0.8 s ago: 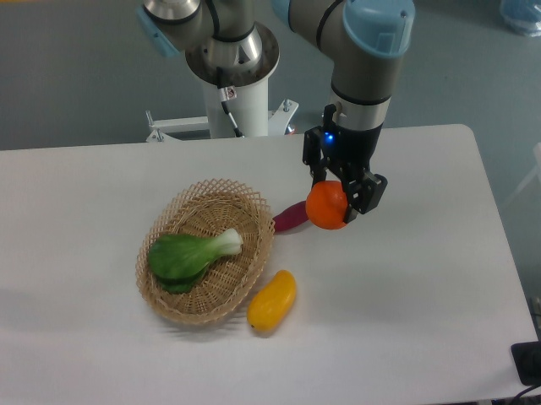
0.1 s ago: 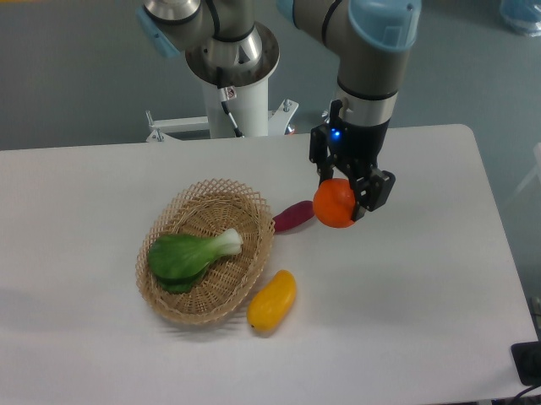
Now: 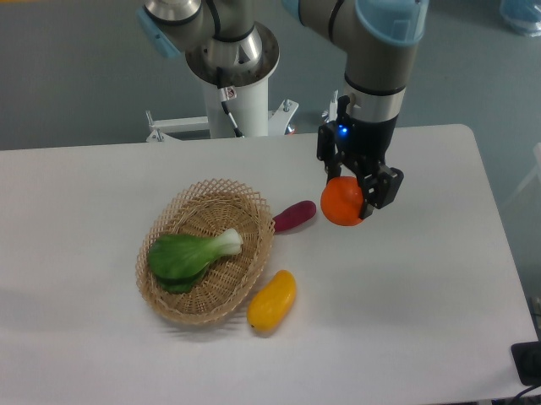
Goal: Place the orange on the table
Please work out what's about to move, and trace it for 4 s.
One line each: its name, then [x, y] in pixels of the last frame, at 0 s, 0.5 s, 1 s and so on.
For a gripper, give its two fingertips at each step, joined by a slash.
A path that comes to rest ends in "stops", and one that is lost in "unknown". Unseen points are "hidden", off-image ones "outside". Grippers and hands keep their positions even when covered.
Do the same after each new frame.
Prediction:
orange: [344, 201] [378, 203] [371, 246] [358, 282] [341, 303] [332, 309] [329, 310] stops
gripper: [353, 215]/[330, 195] [389, 214]/[369, 192] [398, 254]/[377, 233] [369, 290]/[351, 269] [351, 315]/[332, 295] [345, 319]/[325, 298] [352, 323]/[320, 290] [364, 327]/[330, 294] [391, 312]/[355, 276]

